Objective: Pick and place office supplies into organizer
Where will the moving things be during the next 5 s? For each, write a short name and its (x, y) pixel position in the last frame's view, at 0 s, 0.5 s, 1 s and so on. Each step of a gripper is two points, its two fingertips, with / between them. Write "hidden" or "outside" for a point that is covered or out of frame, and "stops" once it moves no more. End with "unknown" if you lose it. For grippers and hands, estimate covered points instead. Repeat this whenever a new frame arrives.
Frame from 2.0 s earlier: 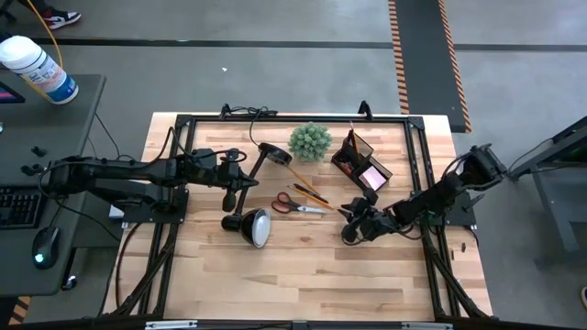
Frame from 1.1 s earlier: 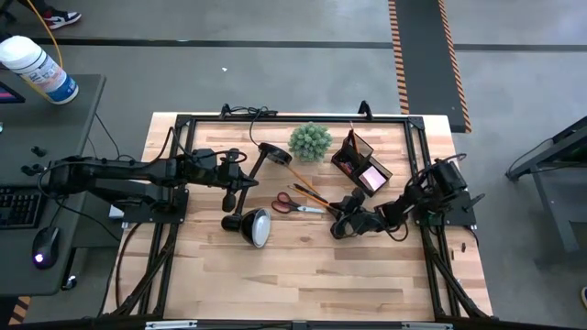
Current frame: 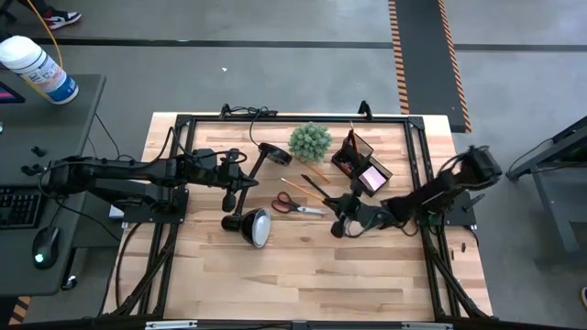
yellow pencil: (303, 190) (308, 183) (290, 189) (274, 189) (261, 186) (259, 178) (257, 169) (257, 169) (258, 169) (266, 163) (291, 149)
robot's left gripper: (258, 184)/(258, 184) (262, 182)/(262, 182) (263, 179)/(263, 179) (258, 180)/(258, 180) (255, 178)/(255, 178) (264, 168)/(260, 182) (264, 164)/(262, 177) (264, 168)/(263, 173) (266, 169)/(265, 170) (272, 166)/(271, 167) (303, 154)/(303, 154)
robot's right gripper: (322, 201)/(322, 201) (329, 196)/(330, 195) (318, 196)/(319, 195) (294, 195)/(294, 195) (287, 189)/(287, 188) (286, 182)/(286, 181) (283, 176)/(283, 175) (284, 174)/(284, 174) (285, 176)/(286, 175) (306, 180)/(306, 180) (331, 201)/(331, 201)

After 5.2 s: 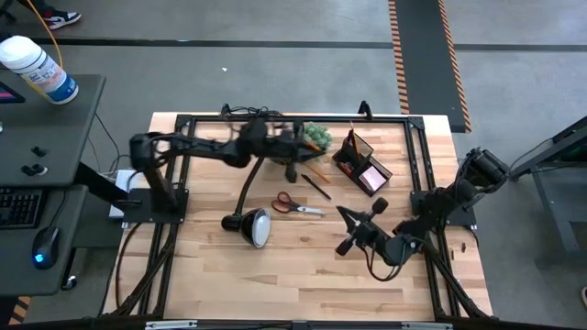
yellow pencil: (305, 141) (346, 141) (353, 139) (354, 140) (354, 143) stops
robot's left gripper: (325, 151)/(325, 152) (354, 141)/(354, 142) (359, 126)/(359, 126) (362, 127)/(362, 127) (364, 132)/(365, 133) (364, 138)/(364, 138) (363, 141)/(364, 145) (366, 126)/(369, 134) (361, 118)/(363, 125) (333, 125)/(333, 126) (290, 148)/(290, 149)
robot's right gripper: (337, 206)/(337, 206) (347, 223)/(347, 223) (349, 224)/(349, 224) (349, 220)/(349, 220) (350, 218)/(350, 218) (348, 214)/(348, 214) (347, 215)/(347, 215) (347, 216)/(347, 216) (348, 219)/(348, 219) (351, 222)/(351, 222) (336, 209)/(336, 209)

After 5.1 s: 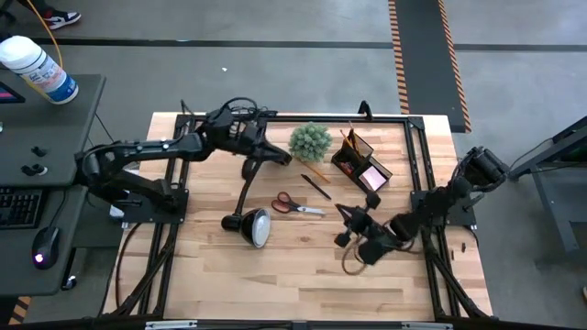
black pen: (316, 187) (316, 187) (316, 187) (316, 187) (316, 187) (316, 187) (316, 187) (314, 185) (316, 181) (319, 176) (307, 180)
robot's left gripper: (285, 155)/(284, 156) (278, 185)/(277, 186) (278, 199)/(277, 200) (278, 200)/(277, 201) (278, 200)/(277, 201) (278, 200)/(278, 201) (278, 199)/(278, 201) (278, 199)/(278, 200) (279, 198)/(279, 199) (283, 188)/(283, 189) (280, 184)/(279, 186)
robot's right gripper: (335, 204)/(335, 204) (338, 196)/(338, 196) (330, 198)/(330, 197) (330, 201)/(333, 197) (330, 203)/(333, 199) (324, 201)/(328, 197) (321, 194)/(324, 190) (321, 191)/(322, 190) (321, 191)/(322, 190) (328, 184)/(329, 182) (323, 189)/(323, 187)

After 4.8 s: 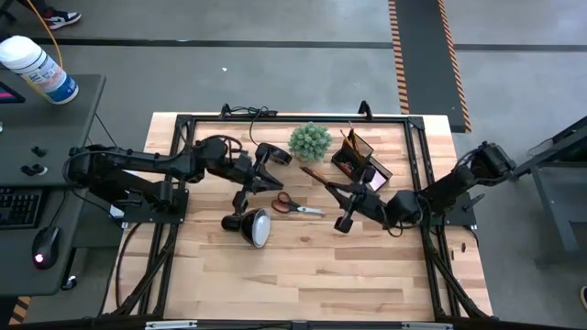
black pen: (316, 178) (292, 183) (276, 186) (273, 185) (274, 180) (274, 168) (274, 159) (275, 155) (277, 154) (280, 150) (287, 137)
robot's left gripper: (283, 186)/(283, 187) (281, 179)/(280, 180) (279, 182)/(278, 183) (278, 181)/(277, 183) (279, 172)/(279, 174) (283, 156)/(280, 172) (281, 145)/(279, 163) (280, 147)/(279, 160) (280, 149)/(280, 151) (284, 147)/(284, 147) (288, 137)/(288, 138)
robot's right gripper: (326, 185)/(327, 183) (312, 191)/(313, 189) (288, 188)/(289, 186) (289, 187)/(290, 185) (291, 184)/(291, 182) (290, 172)/(291, 170) (289, 163)/(290, 161) (289, 159)/(289, 157) (289, 159)/(289, 157) (288, 161)/(293, 151) (317, 174)/(324, 166)

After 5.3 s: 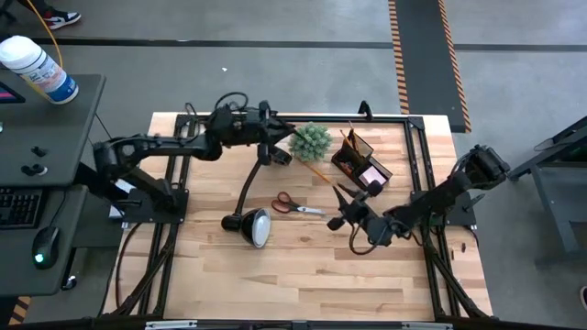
black pen: (291, 129) (321, 128) (333, 130) (346, 131) (348, 134) (349, 138) (351, 141) (351, 146) stops
robot's left gripper: (295, 129)/(295, 130) (326, 128)/(326, 129) (347, 135)/(347, 136) (348, 127)/(348, 128) (354, 128)/(354, 129) (356, 130)/(356, 131) (355, 129)/(355, 130) (356, 126)/(356, 133) (347, 118)/(347, 126) (320, 131)/(318, 139) (315, 165)/(314, 167)
robot's right gripper: (333, 186)/(335, 183) (338, 194)/(339, 194) (340, 204)/(340, 204) (340, 206)/(340, 206) (340, 207)/(340, 207) (340, 207)/(340, 207) (340, 207)/(340, 207) (339, 208)/(339, 207) (339, 208)/(339, 208) (333, 206)/(334, 205) (332, 201)/(333, 199)

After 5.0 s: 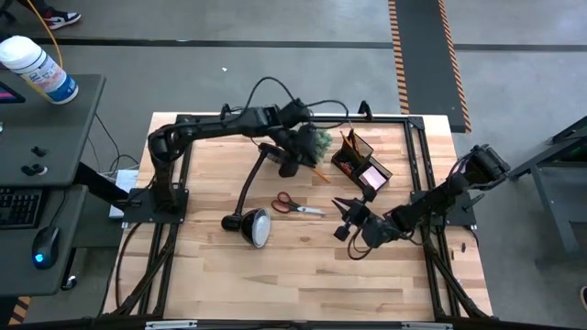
robot's left gripper: (315, 165)/(314, 167) (292, 164)/(292, 165) (269, 170)/(269, 171) (265, 174)/(265, 175) stops
robot's right gripper: (332, 201)/(333, 199) (331, 198)/(333, 197) (331, 194)/(332, 192) (332, 192)/(333, 190) (330, 188)/(334, 183) (326, 183)/(330, 179) (325, 186)/(329, 181) (321, 187)/(326, 182) (321, 183)/(326, 179) (314, 184)/(315, 183) (313, 184)/(314, 184)

